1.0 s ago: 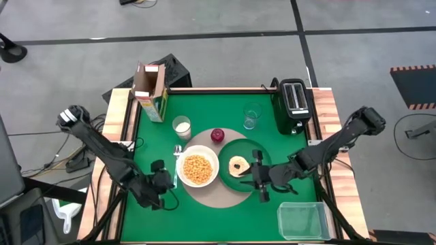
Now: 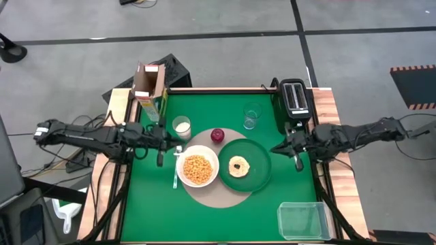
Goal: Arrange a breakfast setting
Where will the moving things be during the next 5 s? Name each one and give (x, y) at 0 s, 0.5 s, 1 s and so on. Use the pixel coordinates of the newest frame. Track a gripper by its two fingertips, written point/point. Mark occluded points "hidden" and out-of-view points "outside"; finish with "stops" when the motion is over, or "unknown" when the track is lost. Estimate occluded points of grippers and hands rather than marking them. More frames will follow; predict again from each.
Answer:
robot's left gripper: (185, 143)/(185, 143) (178, 135)/(178, 135) (170, 136)/(170, 136) (170, 138)/(170, 138) stops
robot's right gripper: (270, 151)/(269, 151) (281, 145)/(280, 144) (279, 144)/(279, 143) (276, 144)/(276, 144) stops

